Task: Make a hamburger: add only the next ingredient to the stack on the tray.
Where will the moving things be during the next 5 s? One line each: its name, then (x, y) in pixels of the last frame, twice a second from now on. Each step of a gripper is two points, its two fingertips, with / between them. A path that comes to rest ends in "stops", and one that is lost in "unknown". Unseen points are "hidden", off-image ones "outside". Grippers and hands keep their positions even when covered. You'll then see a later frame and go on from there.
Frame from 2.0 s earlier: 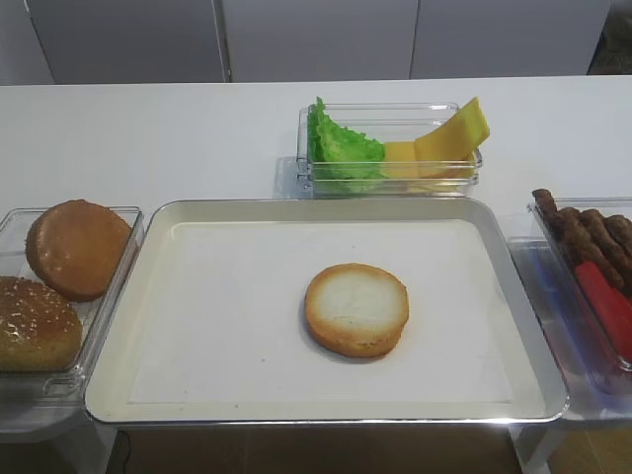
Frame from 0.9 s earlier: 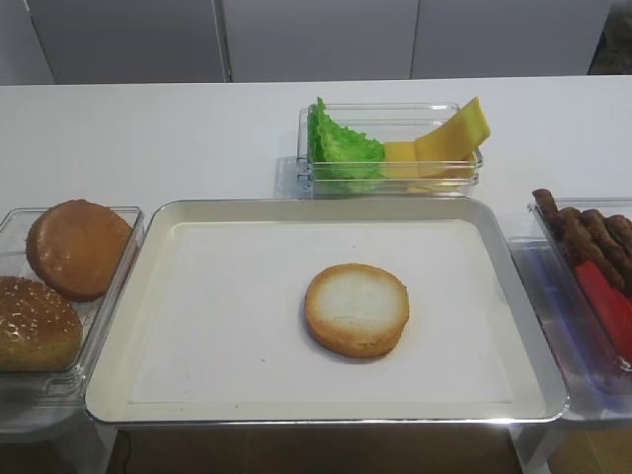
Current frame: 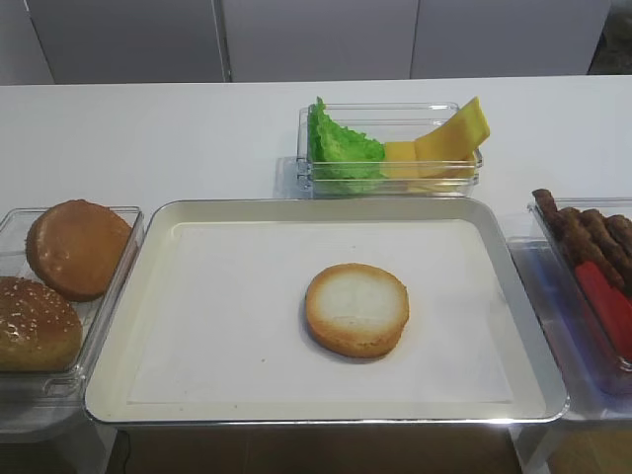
green lettuce leaf: (329, 141) (329, 141) (329, 141) (329, 141) (329, 141) (329, 141) (329, 136) (329, 120) (341, 94) (371, 89) (405, 164)
robot's right gripper: outside (613, 93)/outside (434, 5)/(485, 23) (313, 81)/(356, 90) (308, 110)/(337, 117) (315, 112)/(326, 115) (318, 116)/(321, 116) (318, 83)/(321, 84) (332, 52)/(335, 53) (363, 42)/(367, 42) (406, 148)/(410, 148)

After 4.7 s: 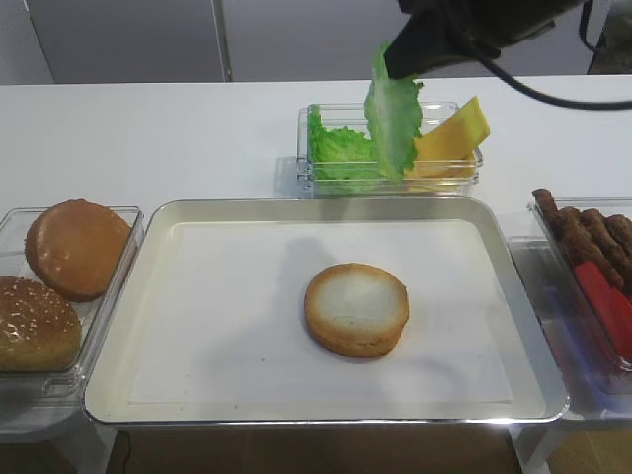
green lettuce leaf: (394, 113) (414, 204) (416, 246) (403, 250) (392, 257) (385, 259) (380, 270) (376, 290) stops
robot's right gripper: (386, 64)/(390, 64) (415, 186)/(419, 186) (417, 219)/(420, 218) (399, 211)/(402, 211) (378, 229)/(382, 229) (374, 230)/(377, 231) (368, 231)/(375, 232) (344, 236)/(396, 241) (486, 197)/(536, 185) (613, 186)/outside outside

